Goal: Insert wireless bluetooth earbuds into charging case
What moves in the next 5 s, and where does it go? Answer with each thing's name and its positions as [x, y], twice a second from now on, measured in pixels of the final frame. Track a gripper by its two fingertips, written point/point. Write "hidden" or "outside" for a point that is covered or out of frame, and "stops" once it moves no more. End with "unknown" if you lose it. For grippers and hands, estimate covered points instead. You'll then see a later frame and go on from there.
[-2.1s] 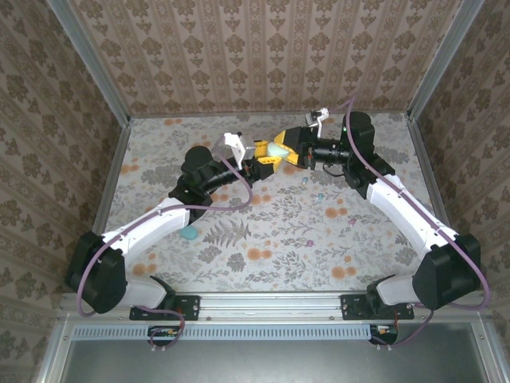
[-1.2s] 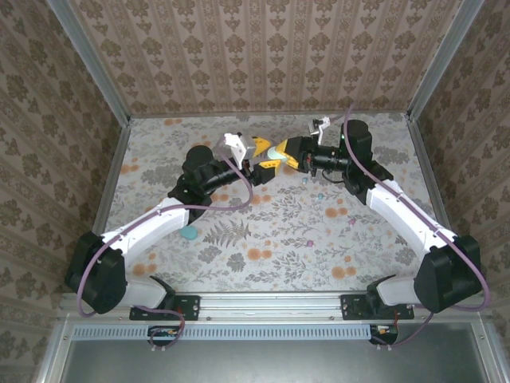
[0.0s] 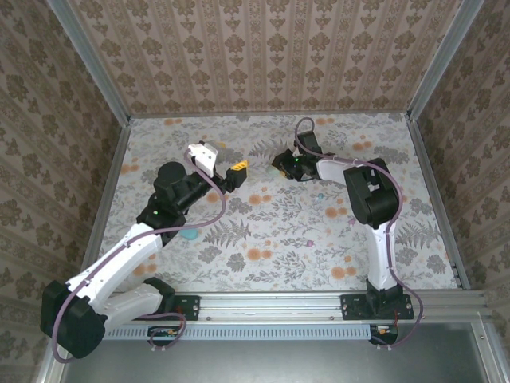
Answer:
blue earbud case: [188, 231] [188, 231] [188, 231] [188, 231] [189, 231] [190, 231] [191, 231] [191, 230] [197, 226] [223, 209] [249, 191]
robot's left gripper: [226, 145]/[247, 160] [227, 146]/[247, 160] [225, 147]/[246, 160] [182, 177]/[204, 172] [164, 226]/[179, 213] [181, 228]/[190, 218] [185, 224]/[192, 215] [182, 223]/[190, 214] [180, 222]/[187, 212] [177, 210]/[186, 199] [217, 168]/[231, 172]
robot's right gripper: [272, 164]/[276, 168] [272, 166]/[280, 172] [274, 167]/[285, 173] [268, 165]/[280, 170] [254, 184]/[266, 188] [221, 211]/[231, 206] [204, 246]/[210, 232] [193, 242]/[200, 226] [189, 238]/[195, 226] [212, 235]/[215, 226] [255, 193]/[257, 185]

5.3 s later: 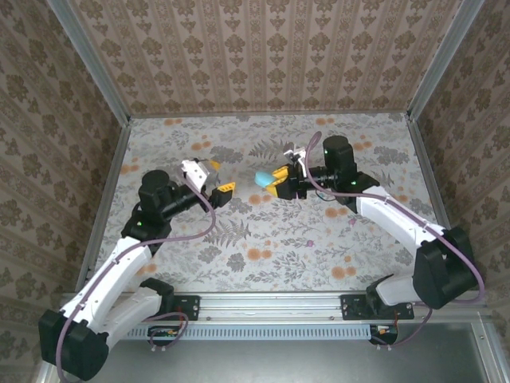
blue earbud case: [265, 180] [267, 176] [269, 171] [269, 168] [269, 167] [267, 163] [265, 158] [265, 157] [265, 156] [264, 158] [263, 163]
robot's left gripper: [222, 165]/[236, 182] [234, 151]/[248, 165] [256, 161]/[264, 158] [264, 166]/[268, 162] [266, 165]/[269, 163] [265, 160]/[267, 158] [262, 155]/[263, 152] [262, 154]/[263, 152] [261, 153]/[262, 151] [252, 154]/[258, 151] [239, 163]/[246, 181]
robot's right gripper: [267, 188]/[268, 181] [269, 186]/[271, 176] [268, 181]/[271, 170] [268, 177]/[272, 167] [266, 177]/[270, 166] [267, 175]/[278, 158] [266, 171]/[277, 154] [262, 166]/[270, 151] [262, 164]/[270, 150] [265, 165]/[271, 155] [265, 174]/[267, 163]

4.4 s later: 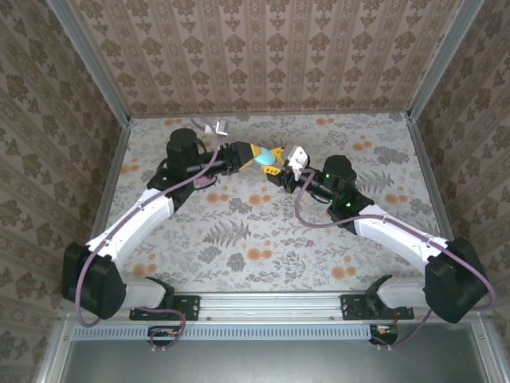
blue earbud case: [265, 156] [263, 162] [261, 168] [260, 170] [259, 169] [259, 169] [258, 169] [258, 168] [260, 168] [257, 160] [260, 158]
robot's left gripper: [258, 154]/[261, 150] [236, 162]/[245, 179] [250, 164]/[255, 183] [255, 164]/[258, 181] [256, 165]/[258, 181] [256, 166]/[259, 179] [257, 167]/[259, 179] [258, 167]/[260, 179] [258, 168]/[260, 177] [256, 160]/[259, 168] [258, 158]/[262, 166]
robot's right gripper: [263, 164]/[269, 154] [266, 172]/[268, 161] [264, 178]/[265, 167] [262, 179]/[263, 169] [262, 178]/[262, 167] [262, 178]/[262, 167] [262, 178]/[262, 167] [261, 178]/[262, 167] [262, 180]/[263, 165] [267, 170]/[274, 156] [266, 164]/[274, 159]

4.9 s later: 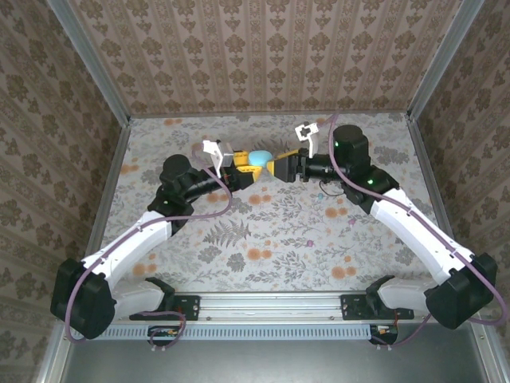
robot's right gripper: [267, 165]/[275, 159] [264, 161]/[272, 159] [264, 162]/[272, 159] [266, 149]/[276, 146] [276, 143]/[288, 140] [329, 166]/[341, 169] [322, 196]/[331, 199] [308, 180]/[316, 182] [302, 173]/[311, 176] [296, 176]/[304, 179] [296, 175]/[303, 177]

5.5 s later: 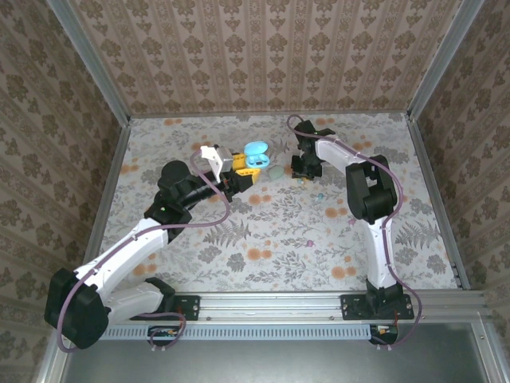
blue earbud case: [257, 155] [257, 155] [256, 154] [255, 153] [252, 151] [247, 149] [247, 150] [249, 153] [252, 156] stops
small blue earbud: [303, 180] [303, 180] [300, 178] [298, 176] [287, 162] [279, 148] [276, 147] [269, 153] [257, 160] stops
robot's left gripper: [255, 160]/[259, 168] [255, 160]/[259, 168] [254, 160]/[259, 168] [253, 159]/[258, 167] [250, 156]/[255, 164] [244, 154]/[249, 160] [245, 155]/[250, 162] [248, 158]/[252, 165] [250, 161]/[254, 168] stops
robot's right gripper: [295, 177]/[300, 177] [296, 177]/[301, 177] [295, 178]/[301, 178] [295, 179]/[299, 179] [283, 149]/[285, 152] [277, 140]/[277, 144] [273, 142]/[273, 145] [262, 147]/[263, 148] [258, 152]/[259, 152] stops

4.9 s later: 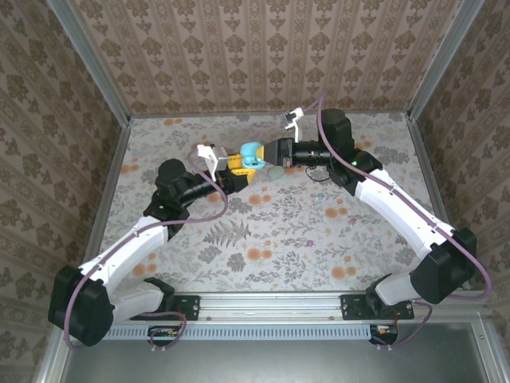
small blue earbud: [320, 195] [320, 195] [320, 195] hidden hidden hidden hidden [318, 195] [315, 195] [310, 195] [305, 195]
robot's right gripper: [255, 153]/[257, 153] [256, 153]/[259, 152] [258, 150]/[264, 150] [316, 147]/[323, 151] [322, 191]/[328, 195] [319, 197]/[324, 200] [314, 190]/[320, 194] [312, 191]/[319, 194] [307, 191]/[314, 194] [302, 190]/[309, 192] [298, 187]/[306, 189]

